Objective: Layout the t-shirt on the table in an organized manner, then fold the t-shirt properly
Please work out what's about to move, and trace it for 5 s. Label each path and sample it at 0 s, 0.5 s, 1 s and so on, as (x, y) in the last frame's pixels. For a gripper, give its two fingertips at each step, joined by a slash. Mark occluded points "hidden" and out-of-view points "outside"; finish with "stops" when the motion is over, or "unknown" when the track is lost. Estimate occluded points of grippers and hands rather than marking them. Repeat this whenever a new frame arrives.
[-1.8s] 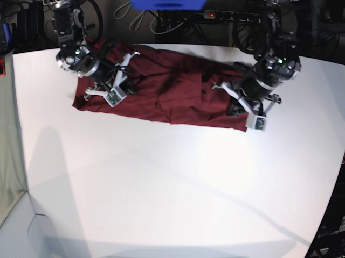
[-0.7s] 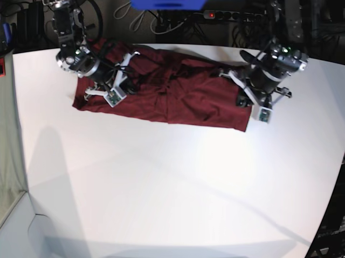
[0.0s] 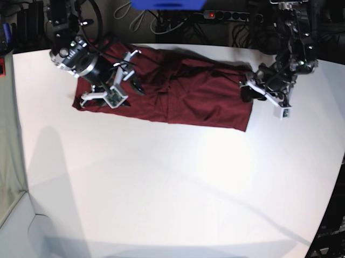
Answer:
robot's right gripper: (143, 95)/(131, 106) (130, 100)/(117, 109) (116, 95)/(95, 105) (114, 89)/(94, 99) (106, 91)/(85, 99) (96, 92)/(74, 98) (97, 78)/(75, 82) (109, 78)/(87, 82) (116, 80)/(94, 85) (119, 85)/(98, 89) (119, 92)/(108, 94)

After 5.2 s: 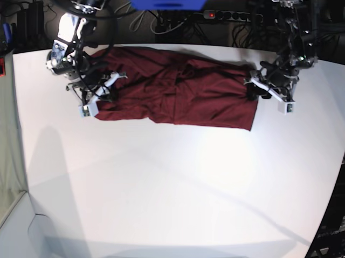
dark red t-shirt: (171, 89) (173, 91) (176, 92) (182, 93) (195, 94) (205, 96) (211, 98) (217, 101) (218, 100) (219, 98) (218, 97)
robot's left gripper: (261, 96)/(249, 97) (261, 96)/(249, 96) (262, 95)/(250, 95) (278, 111)/(266, 113) (278, 93)/(267, 96) (269, 95)/(256, 96) stops
robot's right gripper: (118, 95)/(112, 96) (116, 96)/(114, 97) (122, 114)/(120, 115) (135, 116)/(132, 117) (159, 123)/(157, 124) (200, 120)/(198, 122) (221, 123)/(219, 124) (242, 119)/(240, 121) (251, 106)/(250, 108) (253, 108)/(252, 110) (254, 104)/(250, 113)

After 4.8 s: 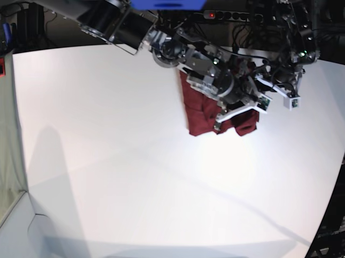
robot's left gripper: (269, 92)/(257, 94) (269, 93)/(257, 94) (270, 93)/(257, 94) (270, 93)/(258, 94) (270, 97)/(258, 99) (270, 100)/(258, 101) (274, 111)/(262, 113) (316, 106)/(305, 110) (329, 104)/(319, 109) (330, 108)/(320, 113) (326, 100)/(316, 105)
robot's right gripper: (252, 107)/(251, 109) (278, 106)/(268, 123) (231, 137)/(217, 150) (219, 125)/(206, 137) (205, 132)/(203, 134) (216, 130)/(216, 131) (244, 105)/(243, 106) (258, 87)/(257, 88) (261, 75)/(260, 76) (260, 61)/(260, 62) (254, 62)/(248, 75)

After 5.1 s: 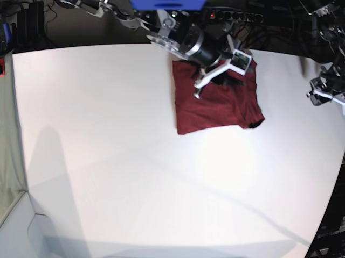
dark red t-shirt: (217, 93) (217, 93) (217, 93) (217, 93) (217, 93) (217, 94) (212, 94) (194, 100) (163, 116) (134, 115) (128, 117)
robot's left gripper: (324, 100)/(314, 105) (306, 97)/(285, 106) (299, 95)/(278, 106) (282, 108)/(260, 116) (262, 101)/(238, 106) (258, 98)/(234, 103) (247, 99)/(232, 102) (221, 111)/(217, 112) (185, 144)/(182, 141) (136, 140)/(134, 135) (131, 142)/(130, 137)
robot's right gripper: (251, 64)/(245, 77) (229, 80)/(220, 94) (188, 132)/(174, 142) (182, 128)/(169, 137) (169, 129)/(156, 139) (164, 131)/(151, 140) (152, 139)/(138, 146) (97, 150)/(83, 155) (72, 126)/(58, 130) (55, 121)/(41, 123) (55, 115)/(41, 118)

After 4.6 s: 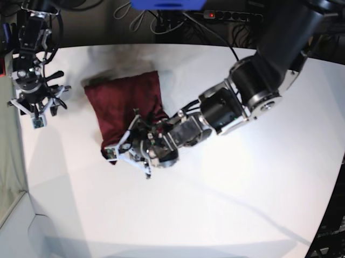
dark red t-shirt: (128, 114) (129, 118) (129, 122) (130, 124) (130, 124) (132, 124) (136, 123) stops
robot's left gripper: (133, 141)/(133, 137) (131, 142)/(130, 138) (135, 164)/(132, 142) (148, 215)/(135, 196) (258, 183)/(240, 169) (329, 130)/(309, 125) (338, 106)/(318, 100) (332, 60)/(332, 60) (294, 7)/(294, 7) outside (234, 8)/(234, 8)
robot's right gripper: (55, 117)/(41, 120) (55, 113)/(41, 116) (56, 109)/(42, 112) (61, 105)/(47, 109) (69, 115)/(56, 117) (99, 103)/(85, 107) (82, 101)/(68, 104) (65, 59)/(64, 60) (88, 14)/(87, 14) outside outside

